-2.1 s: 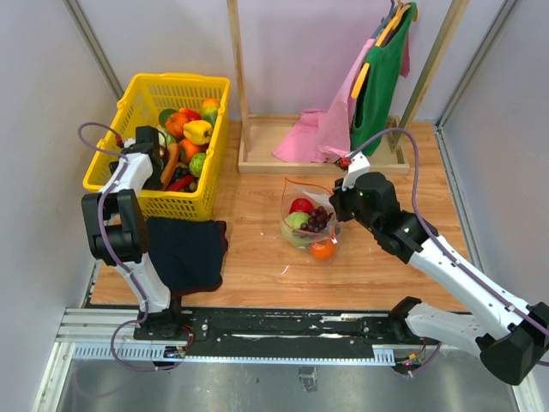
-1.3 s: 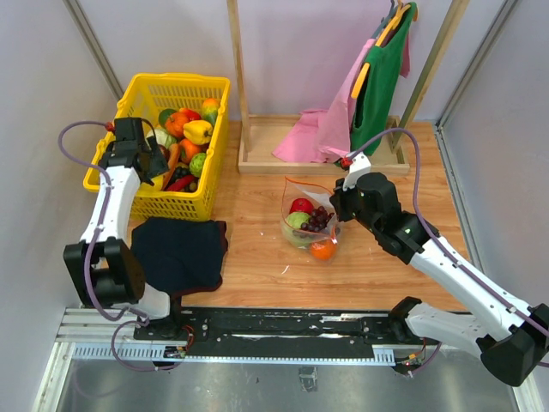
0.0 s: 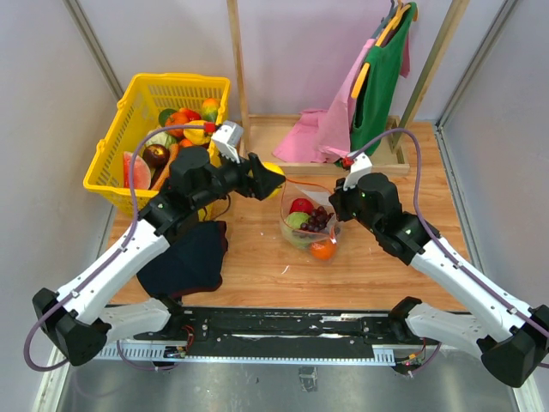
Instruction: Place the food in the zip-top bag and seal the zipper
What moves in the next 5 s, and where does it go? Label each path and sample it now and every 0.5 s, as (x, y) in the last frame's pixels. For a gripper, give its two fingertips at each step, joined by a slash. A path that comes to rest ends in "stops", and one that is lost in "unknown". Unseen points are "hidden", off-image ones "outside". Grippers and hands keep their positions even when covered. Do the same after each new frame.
yellow lemon: (270, 179) (304, 194) (306, 198) (301, 205) (297, 209) (295, 210) (294, 210) (295, 210) (300, 208) stops
robot's left gripper: (265, 168)/(284, 176) (304, 183)/(321, 197) (304, 187)/(322, 202) (300, 186)/(320, 202) (299, 187)/(322, 205) (289, 182)/(316, 196) (273, 206)/(290, 210) (289, 211)/(289, 211) stops

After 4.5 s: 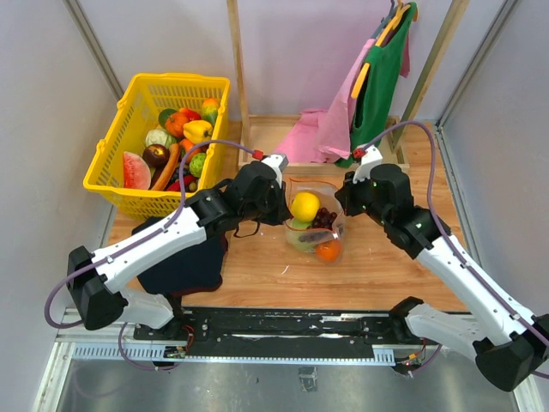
robot's left gripper: (290, 214)/(290, 214) (290, 213)/(290, 213) (287, 212)/(287, 212) (270, 203)/(286, 205) (216, 161)/(244, 159) (166, 157)/(195, 150) (170, 173)/(192, 164) (185, 159)/(205, 148) (186, 152)/(203, 136) (188, 134)/(202, 116) (193, 137)/(205, 121)

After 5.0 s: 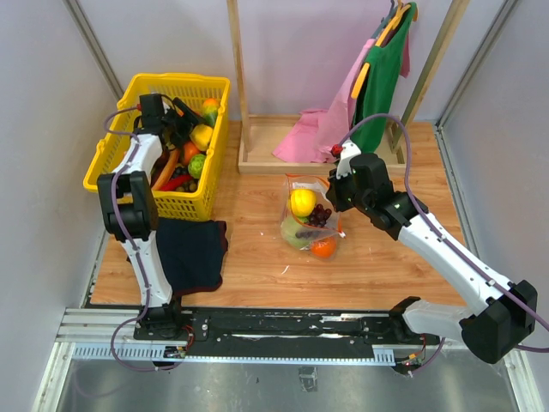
small orange pumpkin: (178, 121) (178, 122) (178, 123) (178, 125) (174, 123) (172, 120) hidden (236, 134) (280, 167) (312, 195) (313, 213)
robot's left gripper: (193, 137)/(205, 120) (194, 143)/(208, 126) (186, 142)/(203, 125) (166, 117)/(187, 102) (168, 131)/(187, 120) (165, 125)/(180, 117) (172, 122)/(188, 115) (228, 142)/(245, 142) (284, 173)/(300, 182) (304, 195)/(319, 207) (303, 206)/(323, 225)

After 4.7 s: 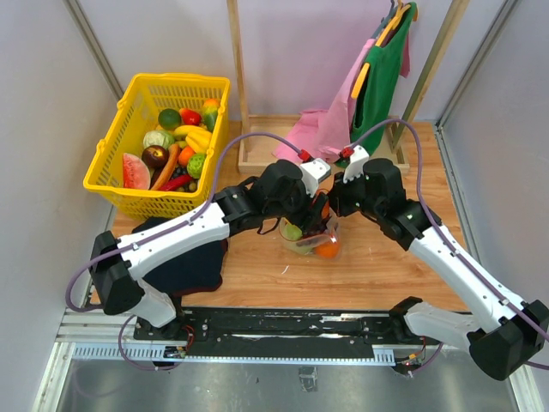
clear zip-top bag with orange zipper: (309, 224) (309, 224) (309, 224) (309, 223) (307, 224) (306, 226) (290, 227) (305, 219) (297, 218) (296, 217) (300, 219)
yellow lemon: (297, 209) (298, 209) (298, 209) (298, 209) (296, 209) (294, 209) (282, 211) (293, 206) (283, 206) (282, 207) (287, 208)
small orange pumpkin: (316, 207) (311, 219) (305, 228) (294, 232) (294, 233) (294, 233) (283, 235) (295, 231) (287, 229) (287, 230) (292, 228)
orange fruit: (327, 247) (327, 247) (327, 247) (327, 247) (325, 248) (321, 251) (299, 256) (321, 248) (312, 246) (312, 246) (320, 248)
light green cabbage: (298, 238) (299, 238) (300, 239) (300, 239) (298, 241) (295, 243) (275, 246) (295, 241) (284, 240) (284, 240) (293, 243)
bunch of purple grapes: (316, 225) (316, 224) (317, 224) (317, 223) (315, 224) (315, 225) (299, 229) (314, 222) (304, 220) (304, 220) (311, 224)
red apple: hidden hidden hidden hidden hidden hidden (259, 230) (286, 220) (274, 226) (274, 226) (279, 229)
robot's left gripper: (307, 204)/(322, 218) (302, 206)/(323, 226) (281, 202)/(306, 216) (274, 212)/(283, 215) (281, 216)/(281, 216) (282, 215)/(282, 215) (274, 212)/(274, 212) (278, 211)/(278, 211) (275, 209)/(275, 209) (275, 209)/(275, 209) (249, 196)/(265, 196)
robot's right gripper: (323, 198)/(324, 198) (323, 198)/(324, 198) (323, 199)/(323, 198) (322, 198)/(323, 198) (319, 201)/(325, 198) (329, 217)/(336, 213) (327, 212)/(328, 212) (327, 205)/(330, 203) (330, 216)/(344, 206) (319, 226)/(327, 218) (324, 220)/(325, 218)

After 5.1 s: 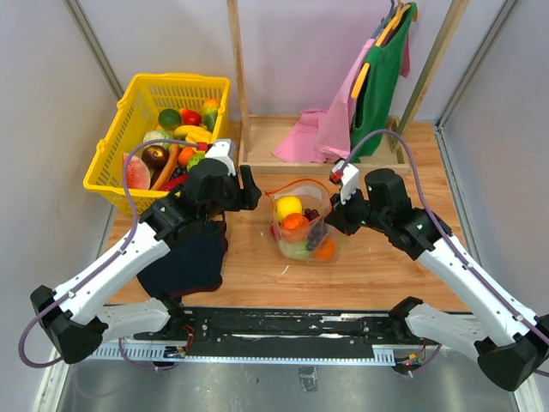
clear zip-top bag with orange zipper: (302, 220) (303, 220) (307, 221) (311, 222) (304, 229) (296, 234) (296, 232) (296, 231) (291, 234) (286, 237) (285, 236)
yellow lemon: (289, 209) (290, 209) (292, 209) (295, 209) (285, 217) (276, 223) (278, 223) (279, 224) (274, 227) (270, 230) (269, 229)
small orange pumpkin: (295, 227) (297, 227) (299, 227) (302, 227) (301, 226) (298, 226) (298, 231) (297, 236) (292, 242) (286, 246) (283, 244)
orange fruit: (323, 249) (326, 249) (330, 248) (335, 247) (330, 245) (324, 244) (324, 243) (324, 243) (319, 243) (314, 244) (315, 246)
light green cabbage: (297, 245) (298, 245) (302, 244) (306, 244) (302, 246) (297, 248) (299, 250) (300, 251) (297, 253) (294, 256) (292, 256)
bunch of purple grapes: (314, 226) (316, 226) (320, 225) (324, 223) (319, 227) (315, 230) (313, 228) (311, 227) (305, 229) (299, 231) (299, 232)
red apple: (281, 230) (282, 231) (285, 232) (289, 232) (280, 239) (272, 245) stops
robot's left gripper: (239, 190)/(260, 191) (241, 189)/(263, 209) (262, 180)/(271, 209) (273, 199)/(273, 199) (251, 214)/(251, 214) (242, 218)/(245, 223) (254, 185)/(269, 215) (283, 184)/(293, 210) (284, 203)/(284, 203) (270, 207)/(270, 207) (268, 206)/(268, 206)
robot's right gripper: (325, 219)/(326, 217) (329, 219)/(330, 218) (330, 219)/(331, 218) (335, 217)/(337, 216) (342, 214)/(343, 212) (333, 213)/(335, 212) (329, 216)/(330, 214) (329, 217)/(330, 216) (323, 222)/(328, 216) (314, 232)/(325, 214) (309, 235)/(315, 224)

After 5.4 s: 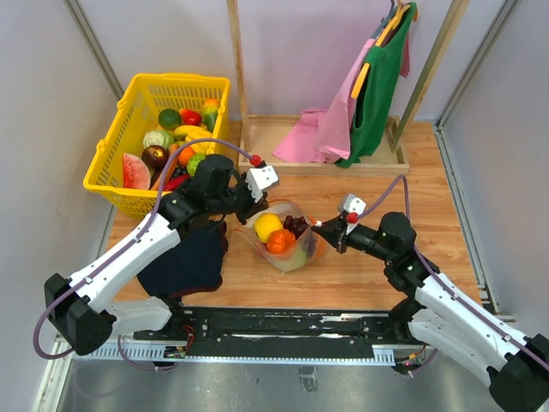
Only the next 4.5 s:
clear zip-top bag with orange zipper: (284, 236) (288, 234) (292, 236) (295, 238) (296, 240) (296, 240) (293, 242) stops
orange fruit: (316, 247) (319, 253) (322, 254) (325, 254) (327, 254) (327, 255) (323, 258) stops
bunch of purple grapes: (300, 233) (305, 236) (308, 238) (311, 240) (312, 240) (312, 241) (311, 244) stops
robot's left gripper: (268, 205)/(269, 206) (272, 182)/(284, 208) (313, 201)/(317, 231) (326, 213)/(326, 231) (324, 224)/(324, 225) (318, 221)/(318, 222) (320, 231)/(320, 232) (320, 224)/(320, 234) (318, 227)/(318, 227) (312, 229)/(312, 229)

